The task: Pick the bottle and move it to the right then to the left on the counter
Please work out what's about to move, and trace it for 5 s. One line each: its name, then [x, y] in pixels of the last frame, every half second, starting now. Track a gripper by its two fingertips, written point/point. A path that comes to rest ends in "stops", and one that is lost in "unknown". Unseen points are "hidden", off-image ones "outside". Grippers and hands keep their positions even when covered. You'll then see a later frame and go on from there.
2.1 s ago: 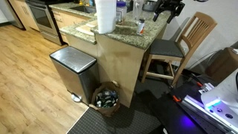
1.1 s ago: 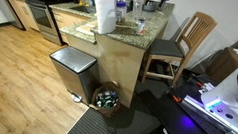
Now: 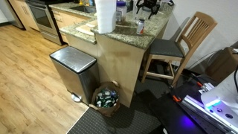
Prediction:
white and orange drink can: [141, 27] [141, 27] [141, 27] [141, 27] [141, 27] [141, 27] [141, 27] [140, 27] [140, 27] [141, 21] [145, 5]
gripper: [148, 19]/[138, 14] [151, 22]/[140, 20] [148, 23]/[137, 20] [147, 23]/[137, 21] [147, 23]/[136, 21] [146, 24]/[136, 21] [146, 24]/[136, 22] [146, 26]/[135, 22] [143, 26]/[137, 24] [144, 23]/[138, 22] outside

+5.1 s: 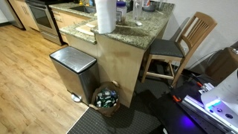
white and orange drink can: [147, 0] hidden hidden [153, 3] [151, 10] [148, 15] [146, 19] stops
gripper: outside outside outside outside [153, 11]/[148, 8] [152, 14]/[147, 12] [149, 18]/[145, 16] [150, 15]/[143, 11] outside outside outside

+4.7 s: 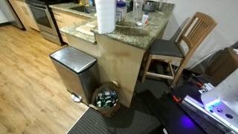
white and orange drink can: [145, 19] [145, 19] [145, 19] [145, 19] [145, 19] [145, 19] [145, 19] [145, 19] [145, 19] [146, 19] [147, 14]
gripper: outside outside [159, 3]/outside [156, 8]/[149, 3] [153, 12]/[146, 7] [152, 14]/[146, 9] [151, 17]/[145, 12] [151, 17]/[145, 12] [150, 19]/[144, 13] [148, 21]/[144, 18] [149, 18]/[145, 15]

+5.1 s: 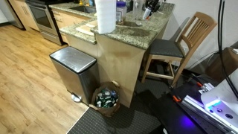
white and orange drink can: [147, 13] [156, 5] [157, 10] [158, 11] [160, 10] [155, 6] [151, 2] hidden hidden [152, 4] [150, 19]
gripper: [149, 16]/[146, 14] [161, 5]/[155, 5] [160, 13]/[154, 12] [161, 13]/[154, 13] [165, 13]/[157, 14] [165, 13]/[158, 14] [155, 11]/[149, 10] outside outside [155, 8]/[149, 6] [153, 23]/[147, 21]

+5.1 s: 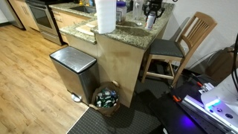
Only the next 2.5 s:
white and orange drink can: [150, 21] [149, 23] [146, 25] [144, 25] stops
gripper: [153, 24]/[147, 22] [153, 24]/[147, 23] [149, 27]/[143, 27] [147, 27]/[141, 26] [151, 25]/[140, 23] [152, 17]/[141, 15]

